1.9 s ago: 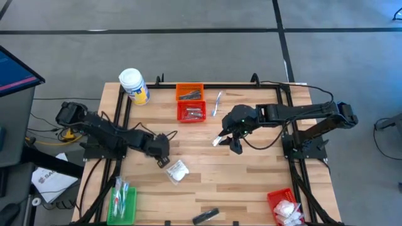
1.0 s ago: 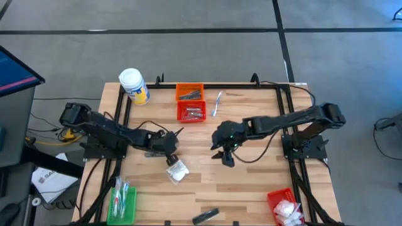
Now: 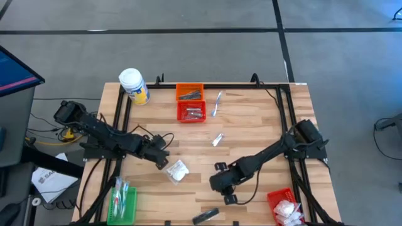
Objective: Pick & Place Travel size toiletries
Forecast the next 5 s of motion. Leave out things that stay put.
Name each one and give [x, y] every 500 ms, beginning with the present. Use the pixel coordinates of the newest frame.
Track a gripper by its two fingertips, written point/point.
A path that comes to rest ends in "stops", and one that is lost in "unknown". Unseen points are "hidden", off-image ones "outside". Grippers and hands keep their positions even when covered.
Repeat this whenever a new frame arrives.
black comb in clear sleeve: [206, 216] [206, 216] [206, 216] [206, 216] [205, 216] [201, 209] [199, 207] [197, 200] [198, 185] [199, 176] [200, 176]
robot's left gripper: [161, 153]/[161, 153] [163, 154]/[163, 154] [180, 155]/[180, 155] [182, 172]/[182, 172] [187, 187]/[187, 187] [193, 194]/[193, 194] [196, 213]/[196, 213] [198, 198]/[198, 198] [197, 175]/[197, 175] [188, 157]/[188, 157] [182, 153]/[182, 153]
robot's right gripper: [219, 192]/[217, 187] [223, 217]/[221, 214] [217, 207]/[216, 204] [216, 211]/[215, 208] [220, 218]/[219, 215] [215, 210]/[215, 207] [212, 212]/[211, 209] [207, 204]/[207, 201] [207, 182]/[207, 179] [205, 167]/[204, 164] [202, 132]/[203, 129]

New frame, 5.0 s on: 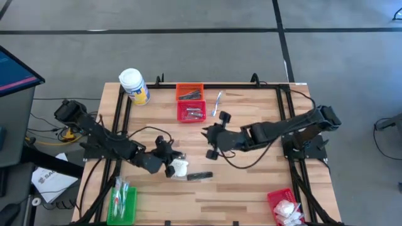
black comb in shiny plastic wrapper: [173, 154] [173, 154] [173, 154] [173, 154] [173, 154] [173, 154] [173, 154] hidden [173, 154] [173, 154] [182, 153]
robot's left gripper: [182, 153]/[182, 153] [185, 144]/[185, 144] [180, 145]/[180, 145] [181, 142]/[181, 142] [181, 148]/[181, 148] [179, 153]/[179, 153] [172, 161]/[172, 161] [175, 166]/[175, 166] [178, 164]/[178, 164] [169, 152]/[169, 152] [175, 153]/[175, 153]
robot's right gripper: [202, 132]/[203, 129] [196, 141]/[197, 138] [195, 138]/[195, 134] [196, 128]/[197, 124] [200, 130]/[201, 127] [200, 134]/[201, 131] [201, 147]/[201, 144] stops

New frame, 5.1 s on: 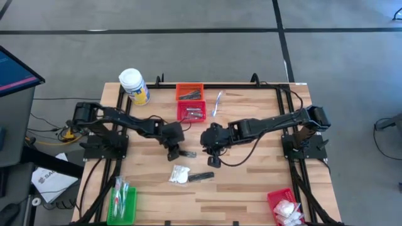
black comb in shiny plastic wrapper: [184, 153] [188, 146] stops
robot's left gripper: [180, 151]/[180, 151] [186, 143]/[186, 143] [187, 146]/[187, 146] [184, 147]/[184, 147] [182, 146]/[182, 146] [183, 146]/[183, 146] [179, 147]/[179, 147] [181, 149]/[181, 149] stops
robot's right gripper: [203, 150]/[203, 147] [204, 149]/[204, 146] [200, 144]/[200, 141] [196, 132]/[197, 129] [198, 131]/[199, 128] [200, 135]/[200, 133] [202, 136]/[203, 133] [203, 141]/[204, 135] [195, 145]/[196, 139] stops

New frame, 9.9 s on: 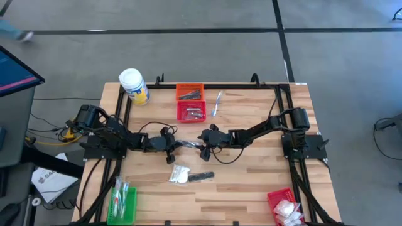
robot's right gripper: [195, 145]/[198, 138] [195, 145]/[198, 138] [195, 145]/[198, 138] [195, 145]/[198, 138] [196, 145]/[200, 139] [195, 145]/[199, 140] [195, 147]/[199, 141] [190, 149]/[194, 143] [188, 156]/[192, 150] [187, 158]/[190, 152] [185, 158]/[188, 153]

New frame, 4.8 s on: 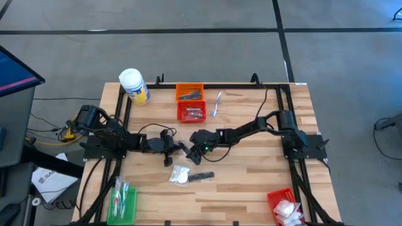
black comb in shiny plastic wrapper: [187, 151] [186, 152] [185, 152] [185, 153] [185, 153] [185, 153] [185, 153] [185, 147] [186, 139] [183, 142] [181, 146]
robot's left gripper: [180, 148]/[180, 148] [181, 148]/[181, 148] [182, 149]/[182, 149] [182, 149]/[182, 149] [182, 149]/[182, 149] [182, 149]/[182, 149] [182, 150]/[182, 150] [174, 145]/[174, 145] [172, 144]/[172, 144] [173, 142]/[173, 146] [171, 146]/[170, 153]
robot's right gripper: [186, 159]/[189, 153] [183, 157]/[187, 152] [184, 152]/[187, 149] [185, 152]/[187, 150] [185, 151]/[186, 150] [186, 151]/[186, 151] [187, 150]/[187, 150] [185, 149]/[185, 149] [188, 136]/[188, 136] [184, 141]/[184, 141] [181, 150]/[181, 150]

